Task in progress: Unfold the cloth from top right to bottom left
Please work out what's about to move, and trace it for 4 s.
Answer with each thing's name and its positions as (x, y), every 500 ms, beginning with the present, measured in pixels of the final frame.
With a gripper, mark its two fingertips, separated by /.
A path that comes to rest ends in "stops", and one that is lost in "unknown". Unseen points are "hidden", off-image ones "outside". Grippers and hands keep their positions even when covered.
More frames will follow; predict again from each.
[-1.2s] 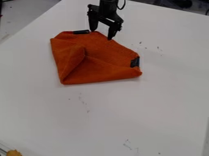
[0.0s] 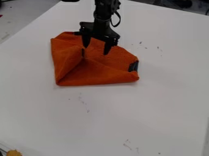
orange cloth: (90, 60) (90, 60) (90, 60) (90, 60) (87, 60) (83, 61) (78, 63) (73, 64) (70, 65)
black robot gripper: (86, 48)/(105, 55) (83, 50)/(98, 55) (79, 52)/(90, 56) (76, 55)/(83, 57) (62, 59)/(68, 59) (46, 62)/(51, 63) (33, 67)/(37, 68) (17, 71)/(23, 71) (5, 72)/(13, 73)

